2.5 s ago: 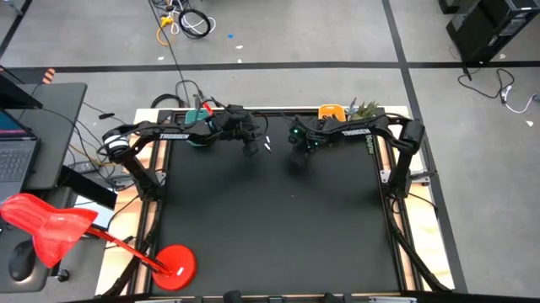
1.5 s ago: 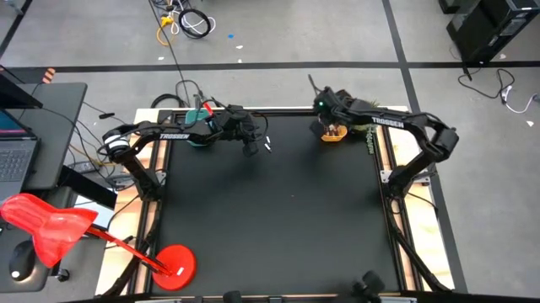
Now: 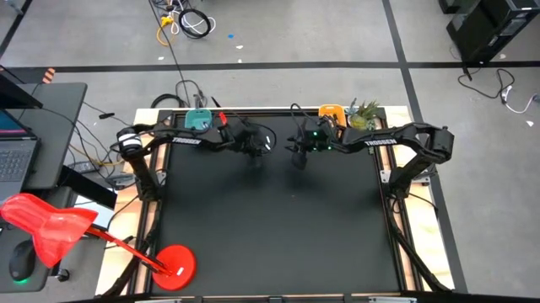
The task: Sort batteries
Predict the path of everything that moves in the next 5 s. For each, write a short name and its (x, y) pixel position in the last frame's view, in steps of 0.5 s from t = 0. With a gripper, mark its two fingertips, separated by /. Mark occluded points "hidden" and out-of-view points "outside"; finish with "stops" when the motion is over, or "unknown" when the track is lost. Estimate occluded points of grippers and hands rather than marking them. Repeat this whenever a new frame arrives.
left gripper: (267, 143)/(267, 152) (266, 143)/(265, 152) (267, 144)/(266, 151) (267, 144)/(267, 150) (266, 148)/(265, 152) (259, 163)/(258, 166) (248, 193)/(247, 197) (251, 212)/(251, 215) (260, 210)/(259, 212) (251, 197)/(250, 199) (233, 200)/(231, 204)
right gripper: (286, 139)/(284, 147) (294, 135)/(291, 143) (297, 136)/(294, 144) (298, 137)/(296, 146) (298, 137)/(297, 146) (300, 138)/(298, 146) (299, 139)/(297, 146) stops

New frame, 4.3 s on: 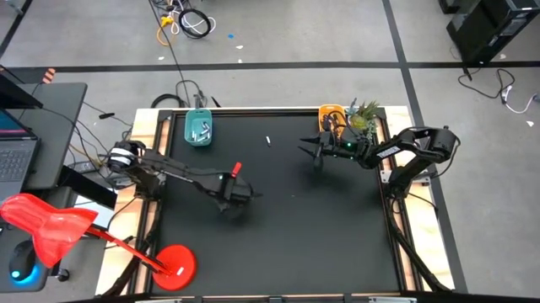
left gripper: (262, 194)/(262, 196) (235, 200)/(233, 204) (231, 199)/(229, 205) (234, 194)/(231, 202) (237, 189)/(234, 199) (237, 190)/(234, 200) (236, 194)/(232, 204) (232, 197)/(229, 204) (231, 198)/(229, 202) (231, 186)/(229, 191) (215, 146)/(216, 150)

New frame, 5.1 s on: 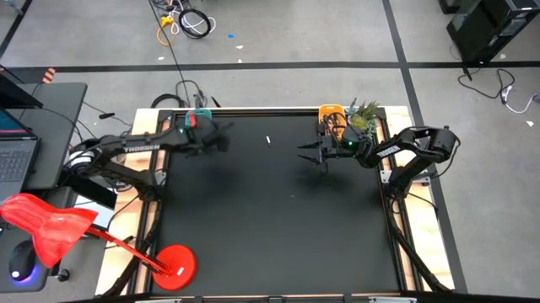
black and silver battery: (268, 141) (268, 141) (268, 141) hidden hidden hidden hidden hidden (295, 139) hidden hidden
left gripper: (211, 137)/(213, 141) (234, 133)/(235, 139) (256, 130)/(258, 138) (269, 135)/(271, 144) (268, 138)/(271, 144) (268, 139)/(270, 143) (268, 139)/(270, 143) (280, 138)/(281, 142) (294, 142)/(295, 144) (291, 144)/(292, 146) (280, 153)/(281, 156)
right gripper: (297, 146)/(297, 155) (297, 146)/(297, 154) (297, 146)/(297, 154) (301, 139)/(302, 147) (301, 141)/(302, 149) (301, 142)/(302, 150) (301, 143)/(301, 150) (300, 139)/(300, 145) (299, 133)/(298, 136) (322, 127)/(320, 132) (325, 124)/(322, 129)

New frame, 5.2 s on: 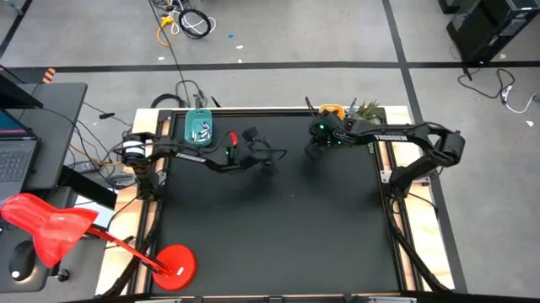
left gripper: (275, 157)/(276, 160) (275, 157)/(276, 160) (275, 158)/(276, 163) (276, 161)/(276, 166) (276, 161)/(276, 166) (276, 161)/(276, 166) (275, 162)/(275, 168) (274, 165)/(274, 172) (277, 165)/(277, 173) (280, 168)/(280, 175) (282, 170)/(282, 176)
right gripper: (326, 122)/(323, 128) (327, 125)/(324, 130) (327, 126)/(324, 131) (327, 127)/(324, 131) (327, 127)/(324, 131) (327, 128)/(325, 131) (317, 139)/(316, 143) (297, 162)/(296, 166) (291, 166)/(291, 169) (285, 169)/(285, 172) (280, 171)/(280, 174)

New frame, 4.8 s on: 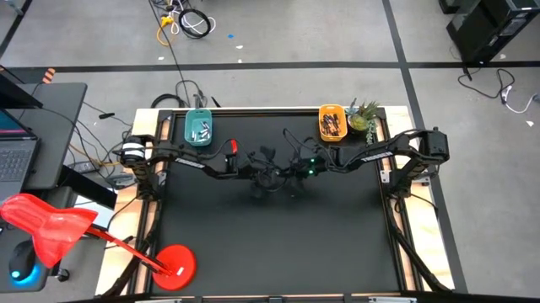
left gripper: (283, 169)/(283, 176) (282, 171)/(282, 175) (272, 169)/(272, 173) (233, 137)/(234, 141) (206, 125)/(209, 130) (204, 131)/(206, 138) (213, 141)/(212, 148) (220, 150)/(217, 157) (221, 156)/(217, 162) (222, 162)/(218, 167) (222, 162)/(218, 167)
right gripper: (281, 171)/(281, 174) (280, 170)/(280, 175) (281, 164)/(280, 173) (283, 164)/(282, 173) (284, 169)/(282, 177) (294, 165)/(292, 172) (310, 153)/(309, 159) (324, 144)/(322, 149) stops

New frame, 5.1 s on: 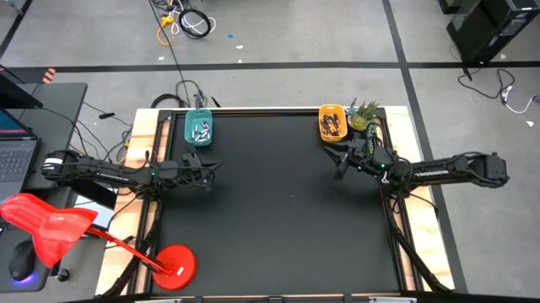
right gripper: (325, 143)/(323, 148) (325, 143)/(323, 148) (325, 143)/(323, 148) (325, 143)/(323, 148) (325, 143)/(323, 148) (330, 140)/(328, 146) (339, 136)/(337, 142) (340, 138)/(338, 144) (345, 138)/(342, 144) (343, 143)/(341, 149) (341, 148)/(339, 154)

